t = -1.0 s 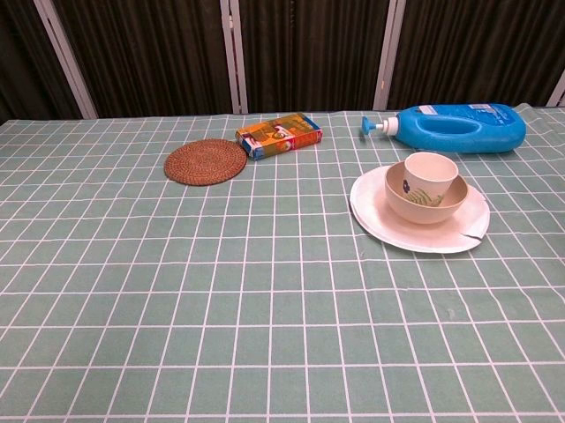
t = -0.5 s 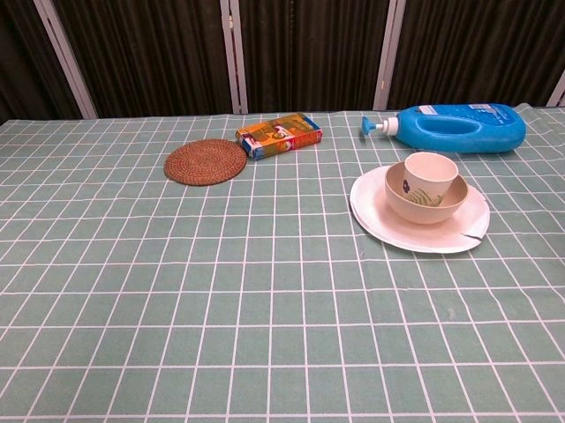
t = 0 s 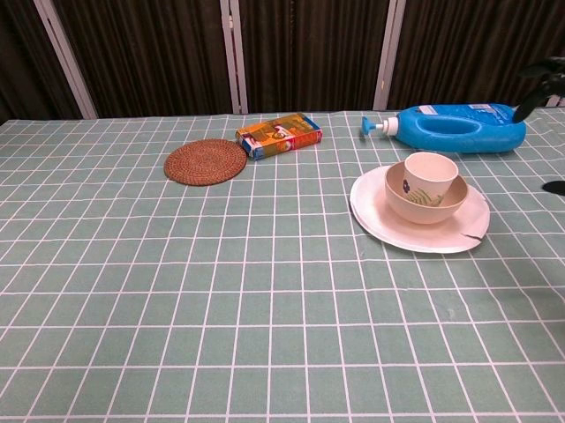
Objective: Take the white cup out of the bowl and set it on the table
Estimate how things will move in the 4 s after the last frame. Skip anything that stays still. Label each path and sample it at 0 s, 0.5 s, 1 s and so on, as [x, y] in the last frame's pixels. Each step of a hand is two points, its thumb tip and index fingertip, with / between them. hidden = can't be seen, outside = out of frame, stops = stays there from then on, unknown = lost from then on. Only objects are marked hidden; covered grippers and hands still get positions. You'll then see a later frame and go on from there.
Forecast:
white floral cup: [427, 182] [427, 182] [427, 182] [428, 181] [472, 128] [548, 173] [563, 217] [560, 228] [557, 229]
five-fingered robot hand: [542, 187]/[515, 121] [477, 184]/[468, 154] [450, 189]/[448, 174] [440, 188]/[440, 179] [490, 133]/[490, 125] outside outside outside outside

